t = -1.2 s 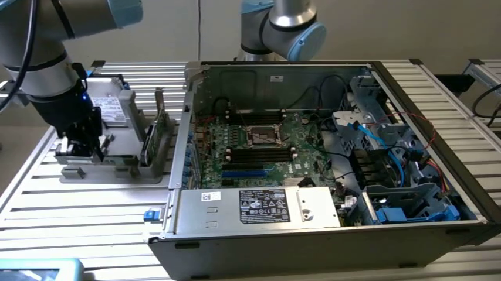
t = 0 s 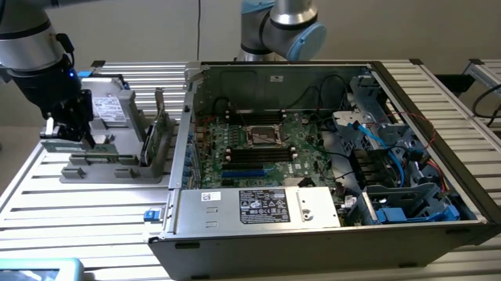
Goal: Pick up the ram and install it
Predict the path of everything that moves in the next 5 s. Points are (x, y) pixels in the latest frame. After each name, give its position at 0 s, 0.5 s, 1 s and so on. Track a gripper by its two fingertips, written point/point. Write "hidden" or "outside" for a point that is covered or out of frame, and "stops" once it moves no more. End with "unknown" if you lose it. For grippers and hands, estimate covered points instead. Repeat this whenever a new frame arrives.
green RAM stick: (80, 147) (82, 142) (84, 137) (87, 132) (89, 128) (93, 121) (97, 114) (102, 105) (108, 98) (117, 90) (130, 87)
gripper: (90, 147)/(89, 148) (88, 144)/(87, 145) (91, 140)/(91, 141) (95, 135)/(95, 136) (99, 128)/(98, 129) (103, 121)/(102, 122) (108, 113)/(107, 114) (113, 105)/(112, 106) (120, 97)/(119, 98) (128, 89)/(128, 90) (142, 85)/(141, 86)

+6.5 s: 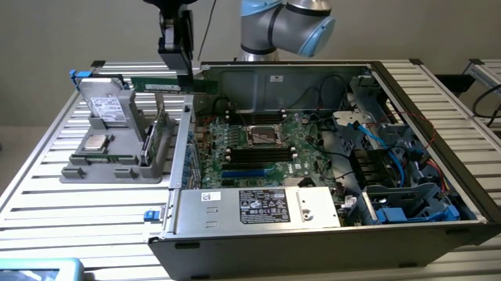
green RAM stick: (175, 86) (189, 86) (204, 87) (219, 87) (233, 87) (248, 89) (259, 87) (266, 85) stops
gripper: (186, 85)/(186, 86) (201, 86)/(200, 87) (216, 86)/(216, 87) (230, 85)/(230, 86) (244, 86)/(244, 87) (258, 87)/(258, 88) (270, 85)/(270, 86) (277, 83)/(277, 84) stops

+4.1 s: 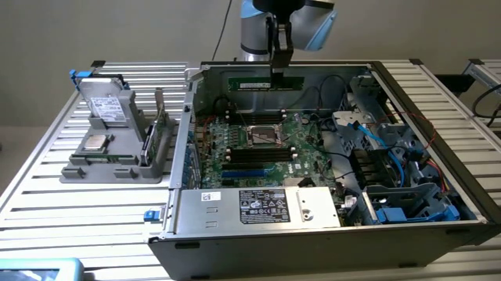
green RAM stick: (266, 84) (266, 84) (266, 85) (265, 87) (265, 91) (265, 95) (264, 99) (264, 102) (263, 106) (263, 110) (262, 114)
gripper: (276, 82)/(276, 83) (276, 82)/(276, 83) (276, 82)/(276, 83) (275, 85)/(276, 86) (275, 89)/(275, 90) (275, 93)/(275, 94) (274, 97)/(274, 98) (274, 100)/(274, 101) (273, 104)/(273, 105) (273, 108)/(273, 109) (272, 112)/(272, 113)

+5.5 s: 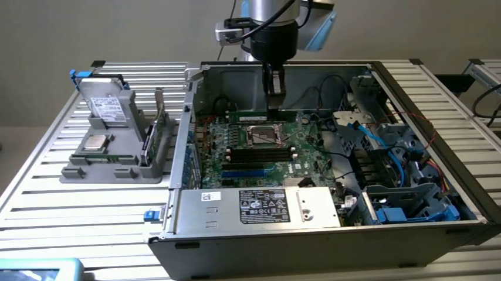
green RAM stick: (262, 117) (262, 121) (262, 123) (263, 125) (263, 128) (263, 130) (263, 132) (263, 135) stops
gripper: (272, 115)/(272, 116) (272, 119)/(272, 119) (272, 121)/(273, 122) (272, 123)/(272, 124) (272, 125)/(272, 126) (272, 128)/(272, 129) (272, 131)/(272, 132) (272, 134)/(272, 135) stops

